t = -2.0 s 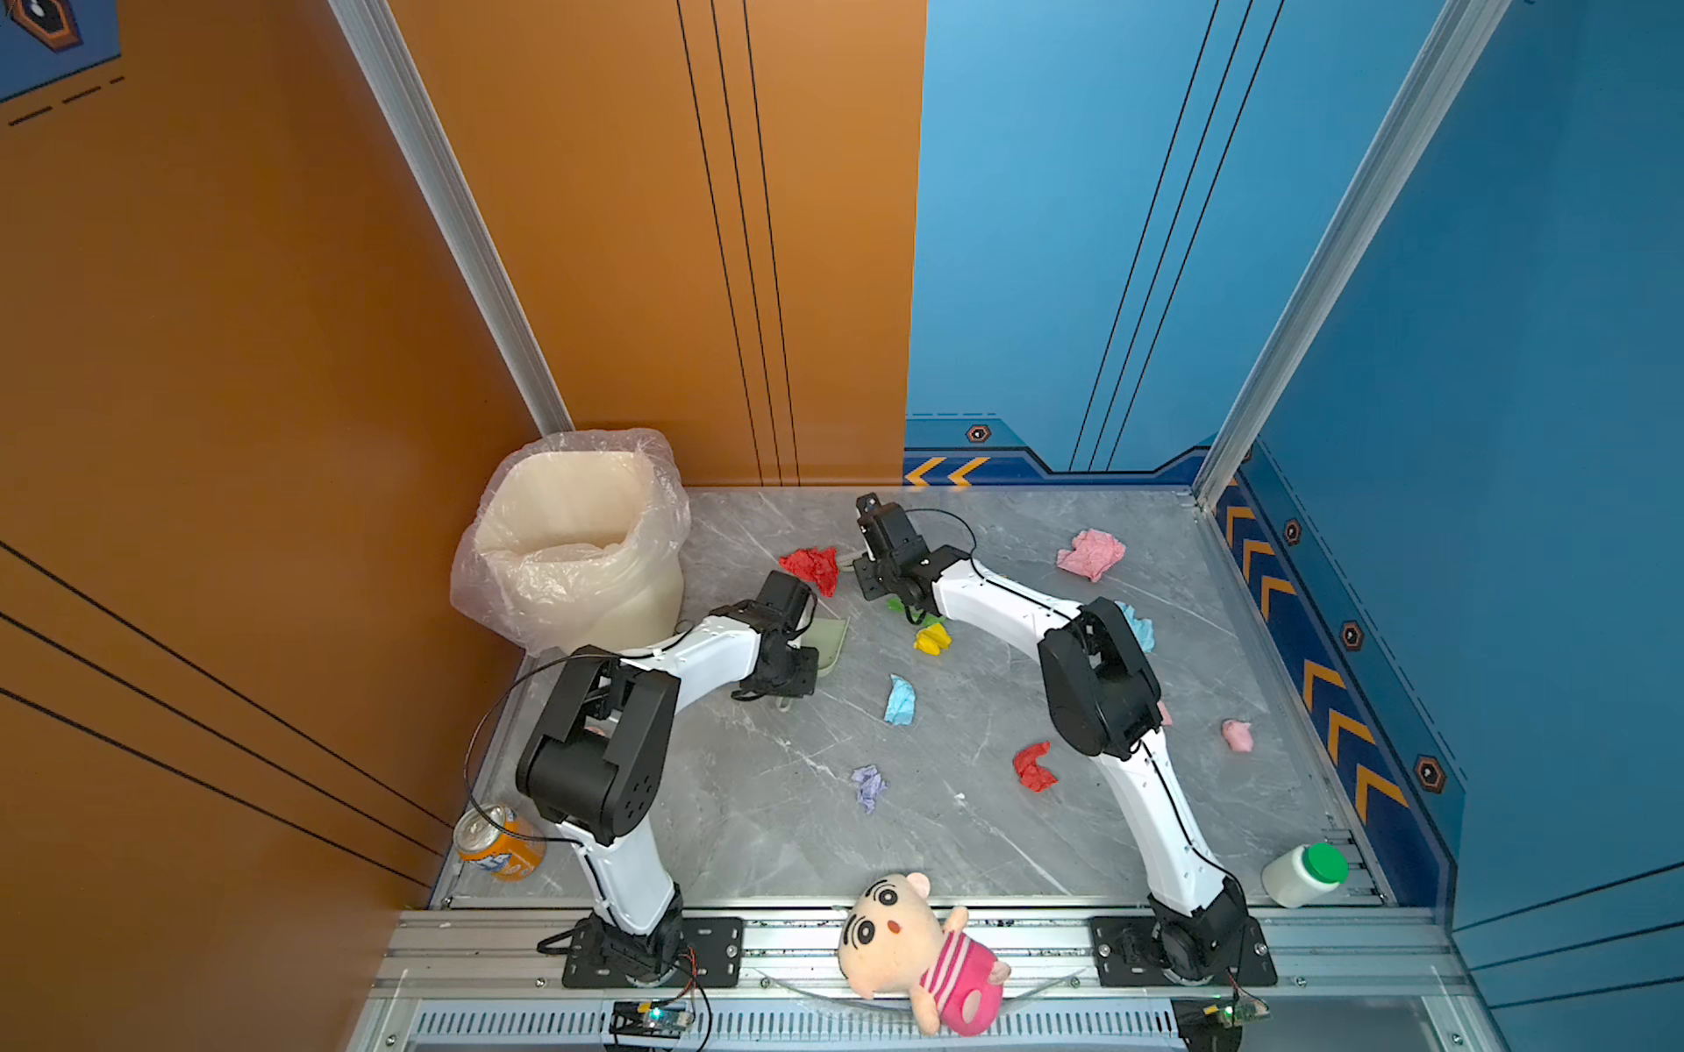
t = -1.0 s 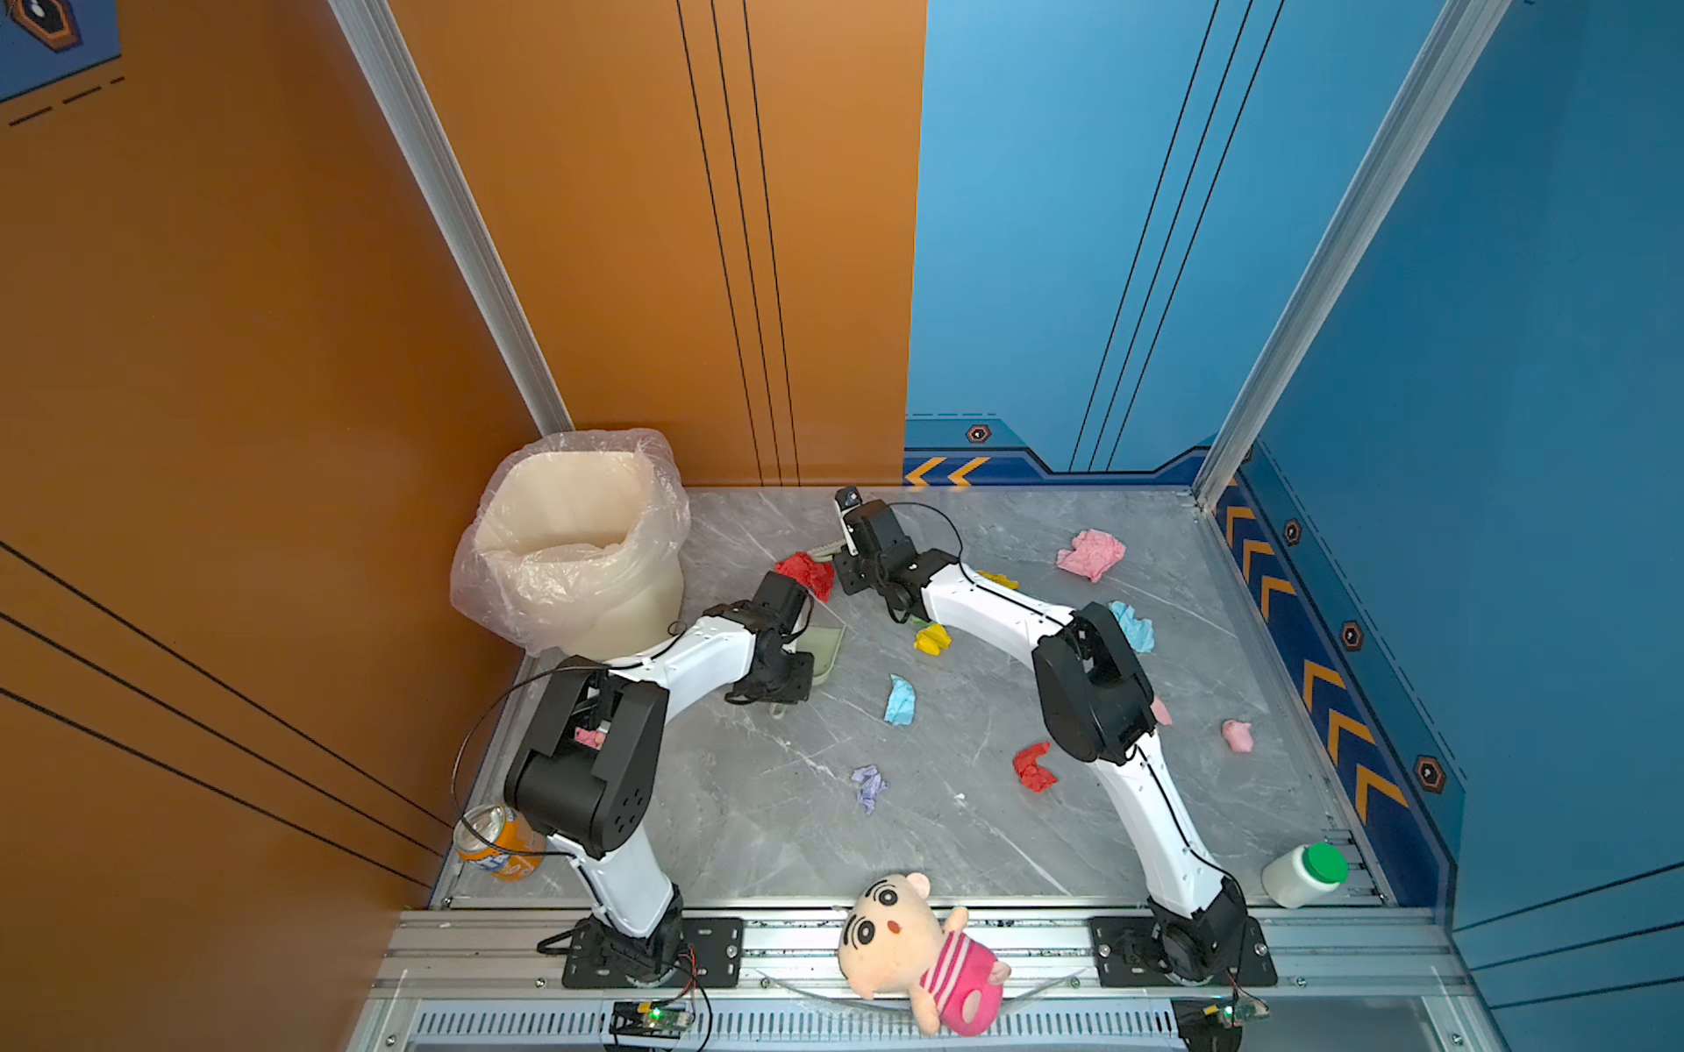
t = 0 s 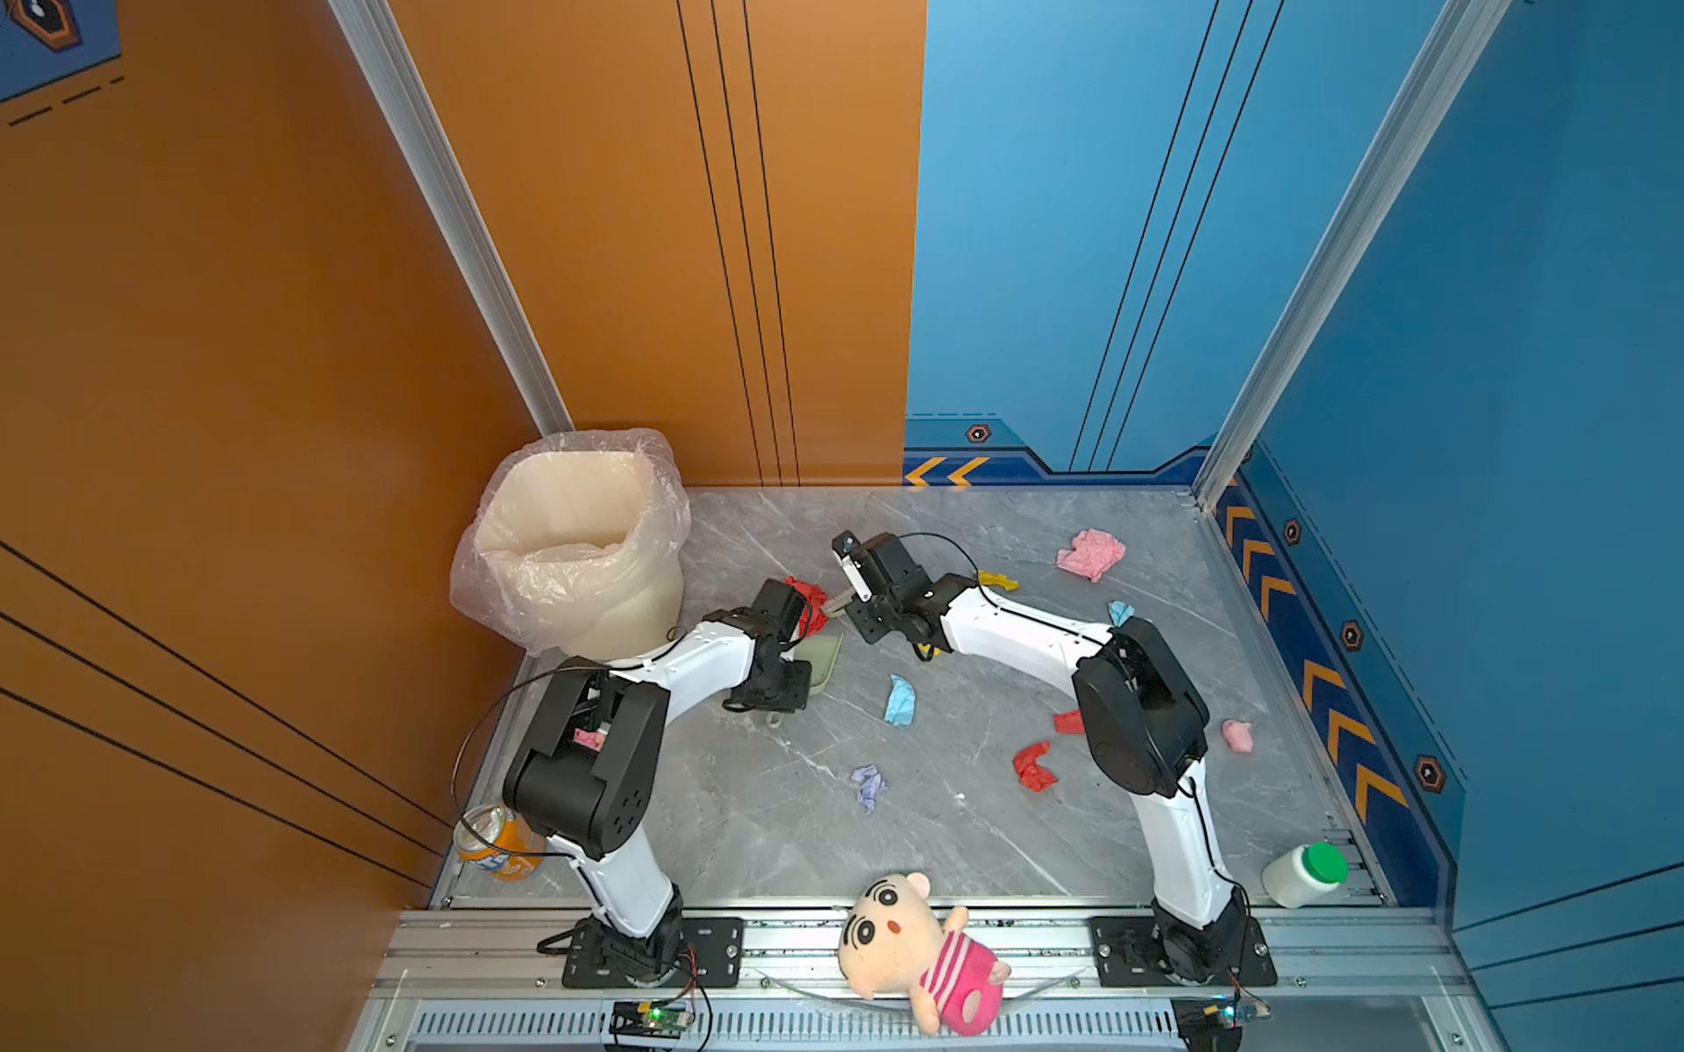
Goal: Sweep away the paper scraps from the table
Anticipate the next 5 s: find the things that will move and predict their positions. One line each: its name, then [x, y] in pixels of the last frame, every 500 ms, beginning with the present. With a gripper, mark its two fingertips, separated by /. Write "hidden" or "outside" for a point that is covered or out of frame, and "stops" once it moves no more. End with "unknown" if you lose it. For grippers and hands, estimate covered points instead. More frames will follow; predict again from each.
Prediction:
pale green dustpan: [811, 660] [808, 661] [808, 663] [808, 663] [808, 658] [807, 645] [806, 607] [789, 567] [763, 524] [678, 492] [622, 478]
pale green brush: [847, 600] [838, 583] [829, 594] [837, 623] [842, 606] [867, 570] [940, 551] [966, 561] stops
red paper scrap: [805, 605] [805, 612] [811, 623] [813, 655] [812, 653] [812, 632] [809, 594] [789, 554] [761, 511] [671, 485] [608, 475]
robot's left gripper: [782, 701]/[794, 702] [782, 702]/[794, 703] [781, 704]/[792, 705] [781, 704]/[792, 705] [782, 702]/[794, 703] [780, 693]/[792, 694] [780, 651]/[792, 651] [769, 620]/[782, 620] [750, 579]/[764, 578] [677, 552]/[691, 548] [625, 540]/[636, 533]
robot's right gripper: [862, 602]/[870, 596] [846, 564]/[855, 558] [843, 593]/[851, 588] [851, 628]/[859, 621] [859, 618]/[868, 611] [879, 569]/[888, 563] [964, 554]/[975, 550] [984, 576]/[994, 573] stops

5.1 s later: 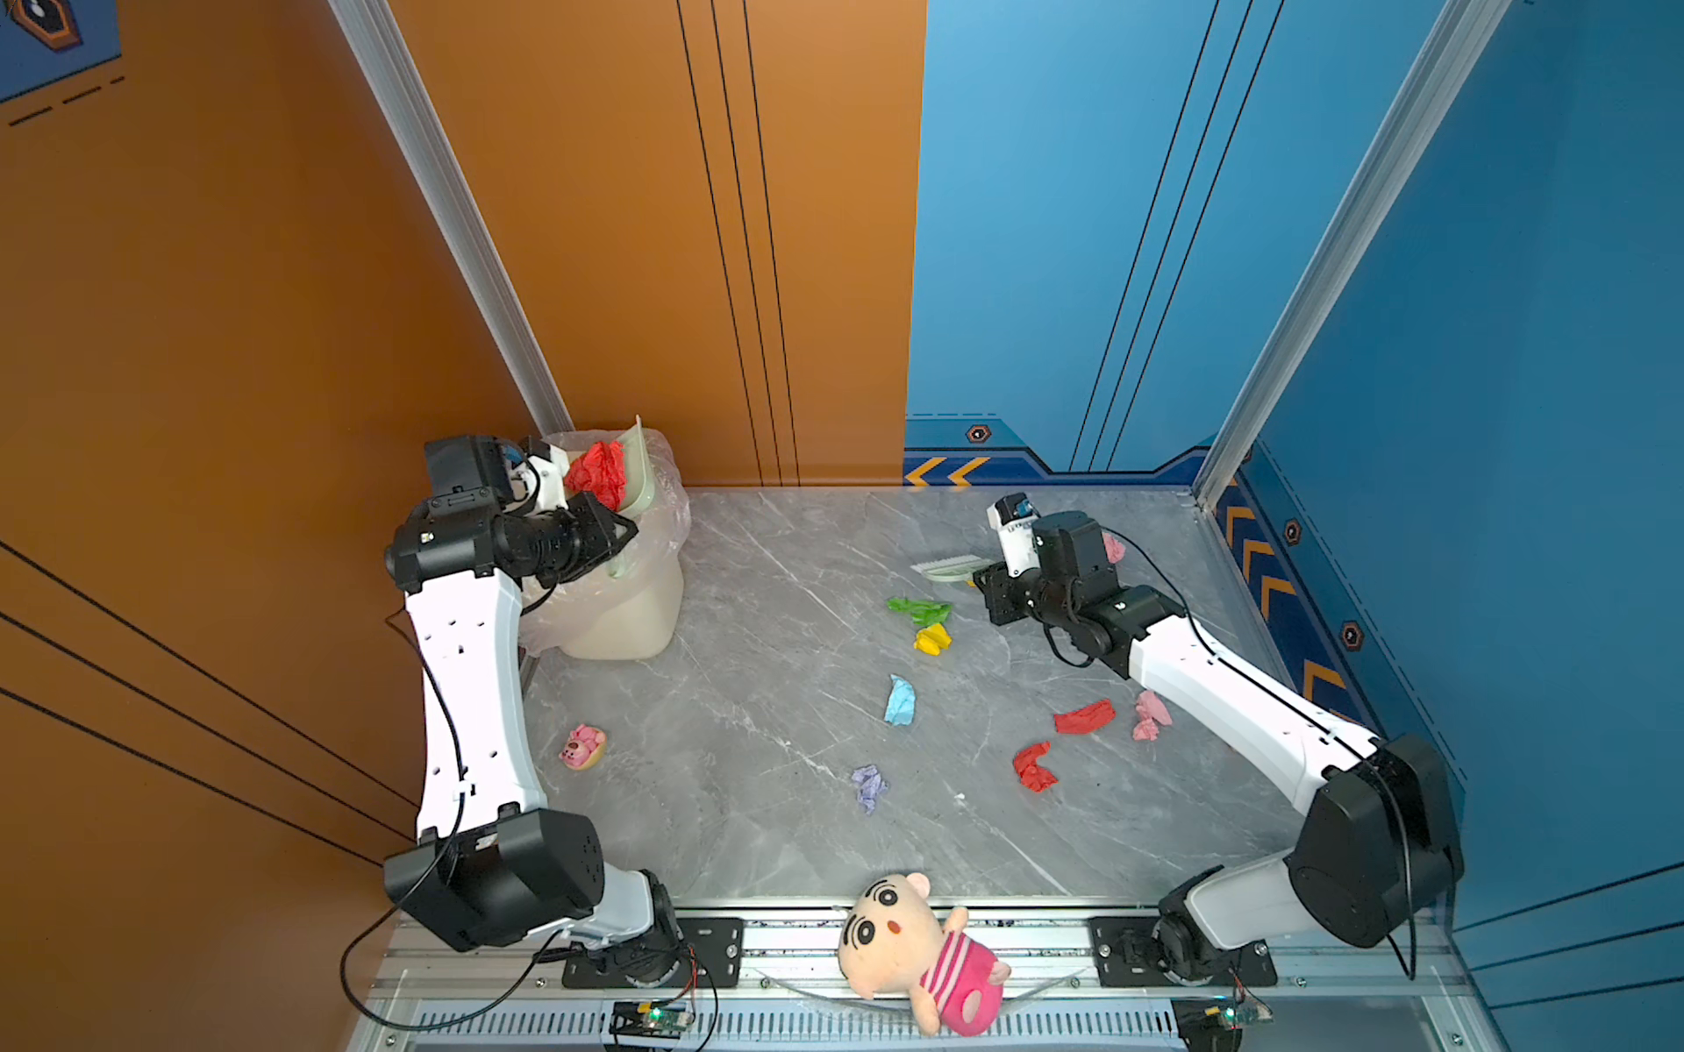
pale green dustpan: [613, 476] [614, 470] [616, 466] [610, 458] [622, 444] [698, 491] [755, 561] [764, 600] [769, 635] [780, 674] [795, 694]
pale green brush: [958, 565] [958, 568] [958, 568] [958, 568] [953, 592] [920, 672] [886, 769] [871, 777] [866, 726] [874, 686] [896, 672]
robot's left gripper: [622, 536]/[633, 529] [619, 523]/[627, 514] [627, 521]/[631, 511] [622, 503]/[623, 492] [632, 490]/[637, 482] [717, 543]/[730, 539] [748, 622]/[762, 621] [743, 640]/[757, 639] [748, 671]/[762, 671] [750, 709]/[764, 710] [771, 723]/[784, 725]
robot's right gripper: [977, 577]/[987, 574] [974, 579]/[984, 576] [975, 579]/[985, 576] [976, 579]/[986, 576] [977, 588]/[987, 585] [951, 663]/[959, 659] [927, 740]/[933, 735] [899, 781]/[906, 778] [890, 690]/[898, 689] [914, 644]/[923, 643] [958, 630]/[969, 630]

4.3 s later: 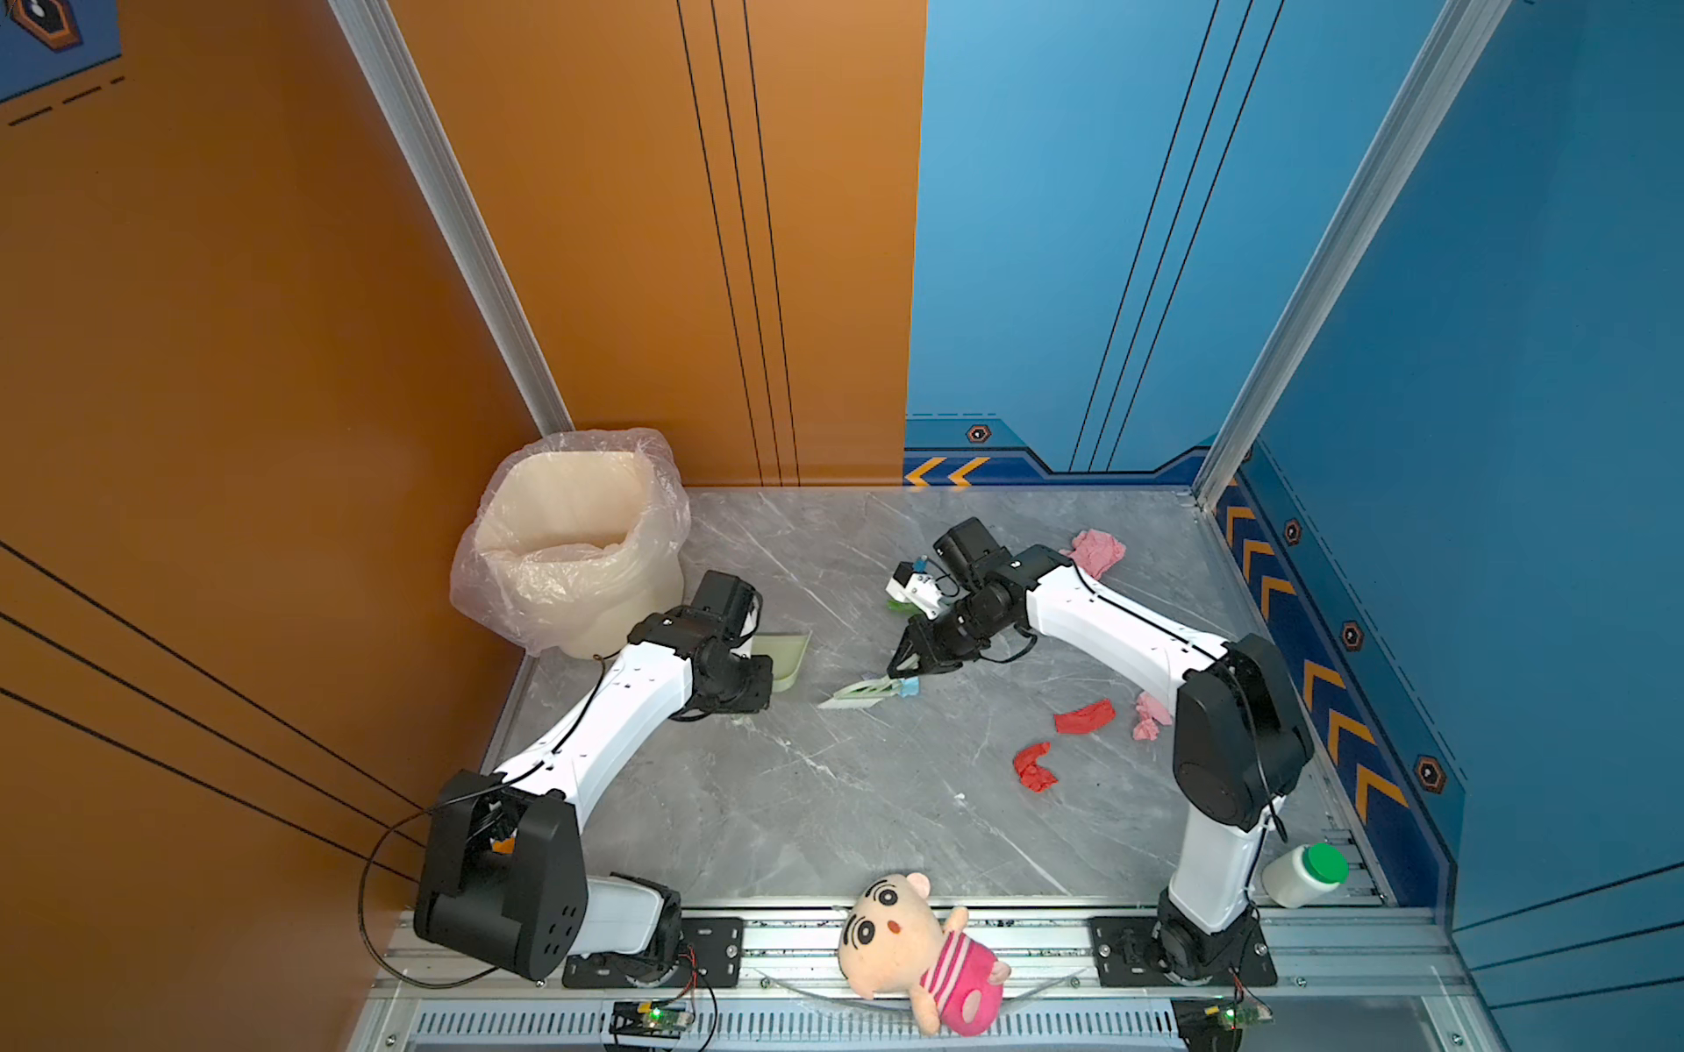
pale green dustpan: [774, 665] [789, 686] [804, 707] [821, 730] [835, 751] [843, 751] [848, 745] [851, 739] [848, 715] [827, 649] [785, 569]
pale green brush: [866, 692] [887, 678] [909, 664] [920, 655] [911, 660] [898, 681] [892, 692] [891, 680] [915, 630] [952, 596] [963, 604]
light blue paper scrap: [905, 679] [905, 678] [905, 677] [905, 676] [905, 676] [876, 701] [862, 719] [858, 725] [851, 701] [826, 631] [782, 547]
purple paper scrap: hidden hidden hidden [868, 689] [868, 689] hidden hidden hidden hidden hidden [761, 562]
robot's left gripper: [747, 699]/[761, 699] [766, 721]/[779, 722] [768, 744]/[781, 746] [776, 761]/[789, 764] [789, 781]/[803, 787] [796, 780]/[809, 785] [801, 777]/[814, 782] [808, 772]/[821, 777] [810, 753]/[822, 758] [787, 674]/[801, 677] [751, 609]/[768, 611]
robot's right gripper: [892, 673]/[900, 672] [952, 625]/[962, 624] [948, 636]/[959, 636] [936, 652]/[947, 651] [930, 659]/[941, 658] [901, 678]/[911, 676] [878, 709]/[887, 705] [901, 675]/[910, 672] [950, 614]/[960, 613] [978, 589]/[988, 590] [987, 601]/[997, 601]

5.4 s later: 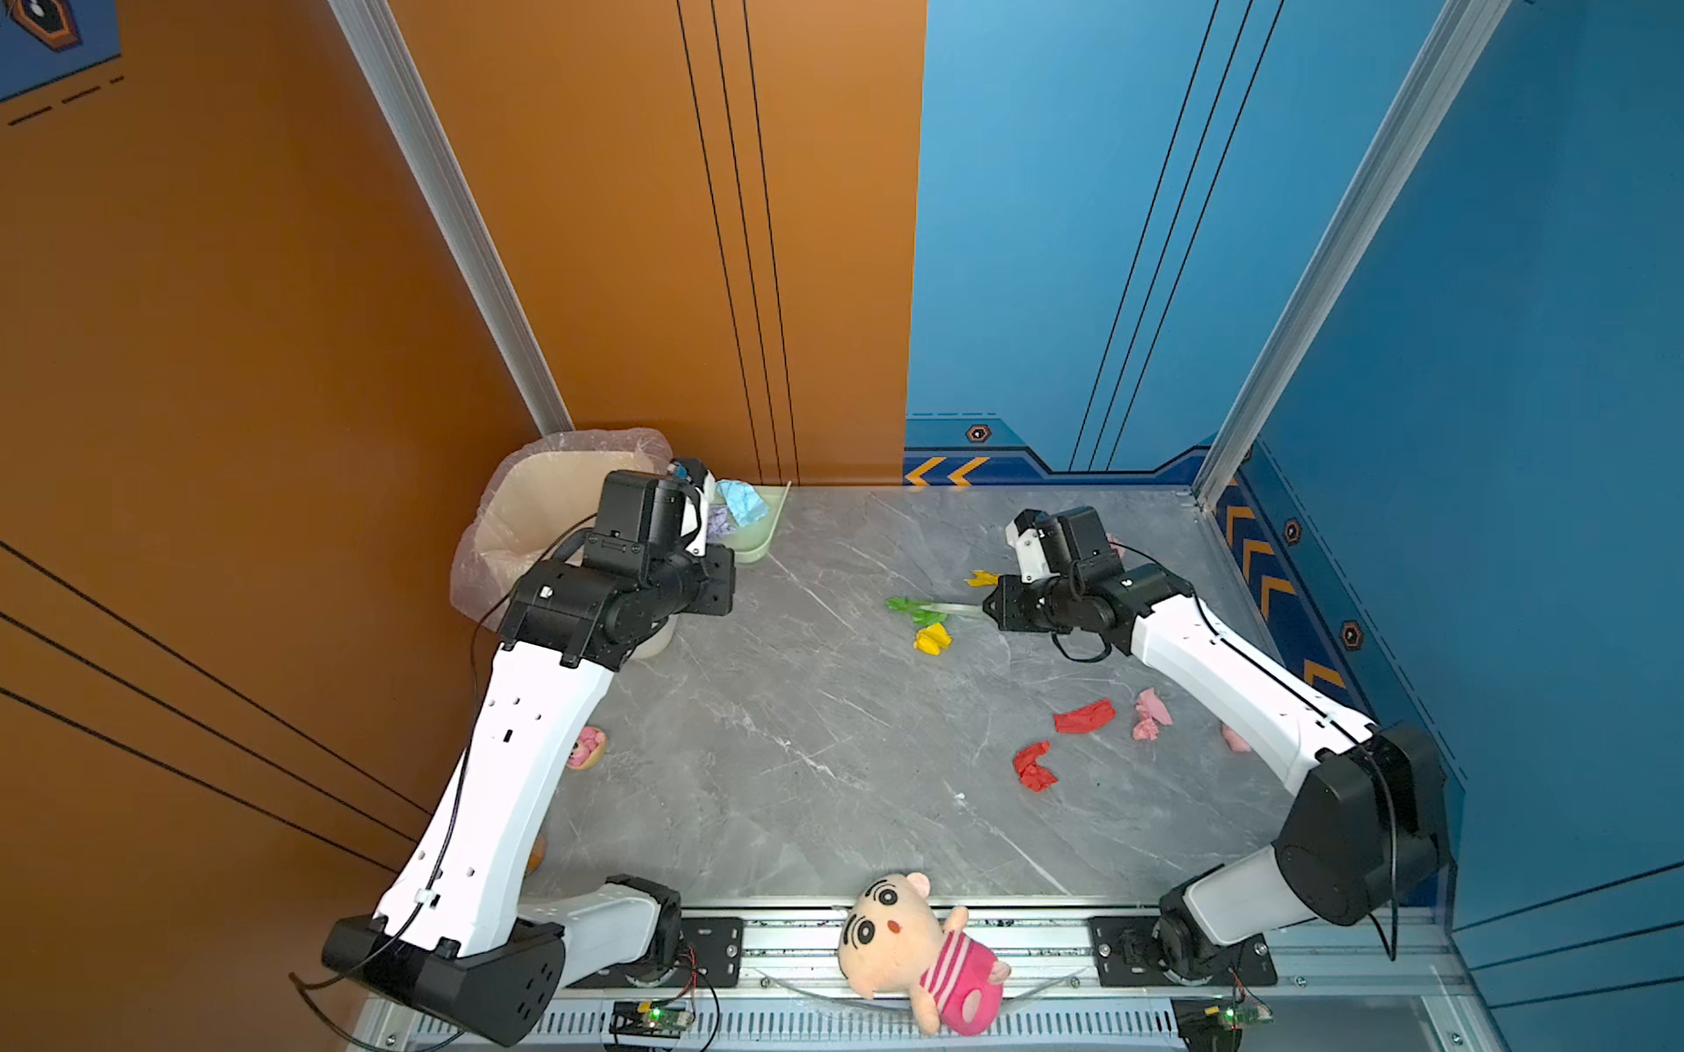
pale green dustpan: [745, 523] [689, 514] [633, 505] [593, 495] [593, 479] [600, 459] [603, 444] [636, 447] [767, 520] [839, 629] [887, 701]
pale green brush: [963, 608] [961, 608] [959, 608] [958, 609] [957, 613] [955, 616] [960, 616] [975, 606] [1009, 578] [979, 595] [956, 618]
light blue paper scrap: [742, 500] [687, 495] [633, 490] [584, 485] [577, 474] [584, 463] hidden hidden hidden hidden hidden
purple paper scrap: [721, 518] [665, 509] [610, 500] [566, 496] hidden hidden hidden hidden hidden hidden hidden
robot's left gripper: [709, 567]/[726, 568] [634, 545]/[651, 542] [611, 540]/[626, 536] [569, 540]/[582, 533] [578, 514]/[586, 505] [591, 506]/[595, 496] [595, 495]/[596, 484] [624, 479]/[629, 471] [757, 566]/[768, 565] [823, 672]/[835, 677] [851, 727]/[861, 735]
robot's right gripper: [987, 606]/[997, 607] [985, 604]/[995, 605] [982, 605]/[992, 605] [981, 605]/[991, 606] [981, 609]/[990, 610] [981, 614]/[991, 615] [981, 614]/[991, 615] [996, 608]/[1006, 608] [992, 557]/[1002, 558] [948, 578]/[958, 576] [969, 614]/[979, 611]

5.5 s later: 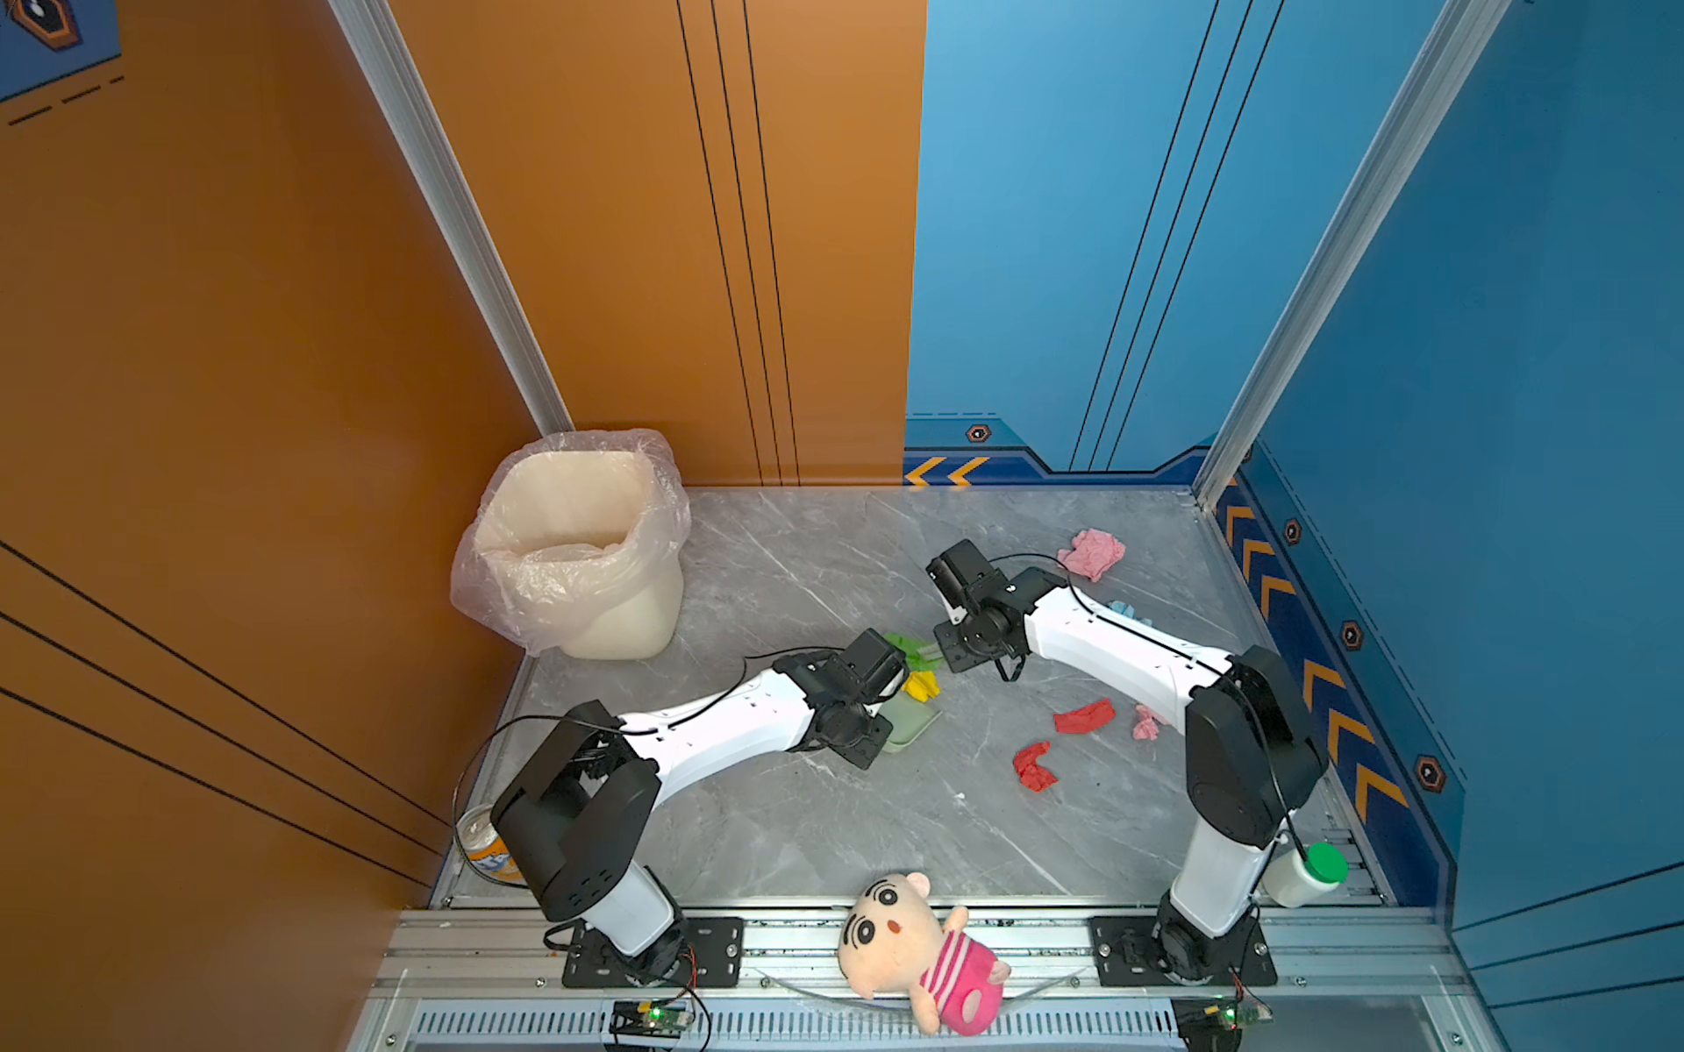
pale green dustpan: [900, 718] [902, 713] [905, 710] [907, 706] [908, 704] [910, 696] [910, 694] [910, 694] [910, 694] [913, 686] [897, 644]
pale green brush: [945, 652] [937, 682] [949, 669] [943, 661] [935, 671] [963, 631] [965, 635] [959, 650] [950, 657] [987, 610] [1010, 613]
green paper scrap: [910, 652] [913, 697] [913, 697] [915, 693] [916, 691] [922, 683] [924, 680] [924, 681] [924, 686] [924, 676] [913, 636]
yellow paper scrap: [921, 686] [904, 719] [902, 721] [902, 717] [903, 715] [907, 711] [908, 709] [906, 706] [900, 702] [902, 700] [892, 663]
robot's left gripper: [857, 735]/[867, 742] [863, 730]/[874, 737] [866, 727]/[877, 734] [866, 725]/[876, 731] [865, 728]/[876, 734] [872, 721]/[883, 726] [871, 720]/[881, 726] [871, 720]/[881, 726] [873, 719]/[884, 725] [875, 714]/[886, 720] [861, 680]/[872, 686]
robot's right gripper: [960, 648]/[971, 644] [950, 678]/[960, 672] [964, 664]/[974, 659] [968, 631]/[979, 628] [940, 670]/[949, 665] [966, 626]/[977, 623] [996, 617]/[1006, 615] [970, 657]/[981, 654] [965, 652]/[975, 650] [999, 609]/[1010, 607] [1031, 611]/[1042, 611]

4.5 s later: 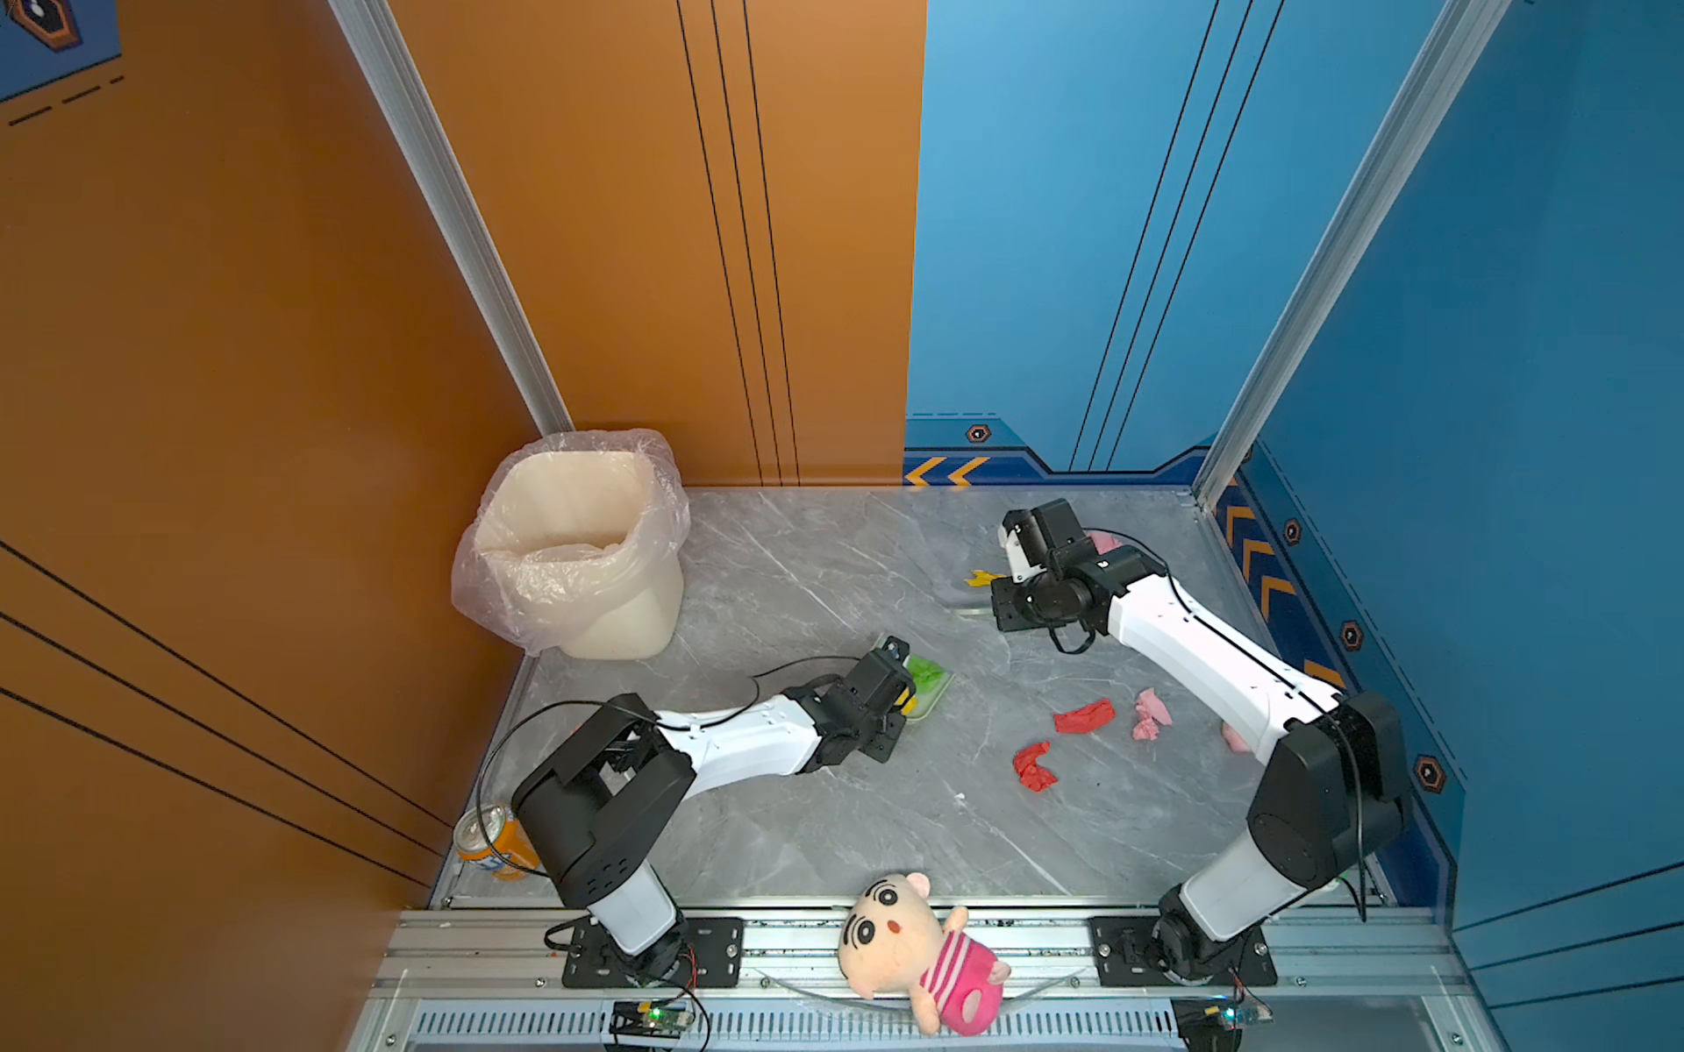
pale green dustpan: [913, 686] [897, 644] [839, 573] [732, 518] [676, 503] [621, 487] [619, 461] [613, 449] [596, 437] [592, 434] [683, 467]
pale green brush: [987, 610] [1010, 613] [1010, 610] [1010, 610] [1010, 613] [1010, 615] [1010, 618] [1010, 622] [1015, 625] [1020, 626] [1045, 663]
green paper scrap: [924, 676] [913, 636] [855, 563] [750, 508] [688, 491] [626, 474] [603, 456] [592, 448] [598, 514] hidden hidden
yellow paper scrap: [902, 700] [892, 663] [837, 600] [734, 542] [683, 523] [631, 504] [610, 483] hidden hidden hidden hidden
robot's left gripper: [875, 714]/[886, 720] [861, 680]/[872, 686] [805, 620]/[819, 625] [707, 571]/[723, 574] [644, 541]/[659, 540] [617, 539]/[629, 533] [619, 511]/[625, 502] [618, 495]/[619, 486] [610, 481]/[608, 472] [608, 475]/[605, 465] [685, 483]/[692, 477]
robot's right gripper: [999, 609]/[1010, 607] [1031, 611]/[1042, 611] [1031, 610]/[1043, 610] [1030, 611]/[1041, 611] [1028, 611]/[1039, 611] [1028, 613]/[1039, 613] [1029, 616]/[1040, 616] [1029, 622]/[1039, 621] [1029, 625]/[1040, 625] [1032, 625]/[1044, 625] [1051, 626]/[1063, 626]

